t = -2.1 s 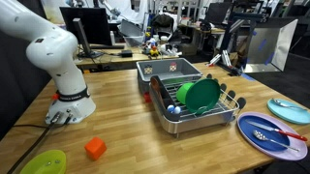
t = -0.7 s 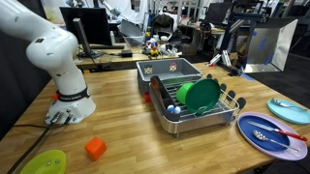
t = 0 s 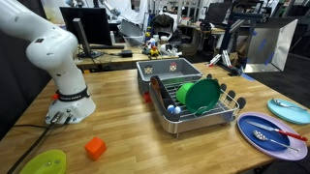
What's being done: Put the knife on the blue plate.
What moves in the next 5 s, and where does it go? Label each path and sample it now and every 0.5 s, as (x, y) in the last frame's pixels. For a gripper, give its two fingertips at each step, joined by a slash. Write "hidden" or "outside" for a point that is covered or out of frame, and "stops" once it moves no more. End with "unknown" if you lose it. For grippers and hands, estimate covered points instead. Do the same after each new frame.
robot gripper: outside outside outside outside outside outside outside (307, 148)/(299, 132) (302, 146)/(295, 132) (296, 143)/(291, 132) (293, 140)/(289, 132)

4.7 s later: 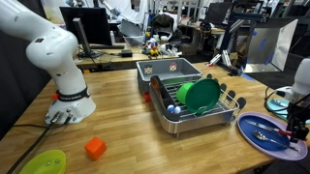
knife with red handle: (277, 130) (277, 128) (277, 126) (288, 117) (300, 107) (301, 113) (302, 119) (301, 121) stops
robot gripper: (294, 143)/(289, 132) (292, 139)/(289, 131) (291, 135)/(290, 130) outside outside outside outside outside (307, 133)/(308, 127) stops

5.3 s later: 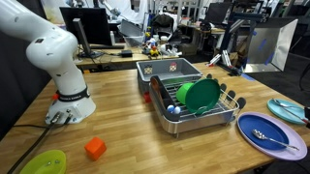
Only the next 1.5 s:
robot gripper: (308, 128)/(308, 123) (303, 127)/(305, 122) (301, 127)/(306, 121) (300, 127)/(306, 121)

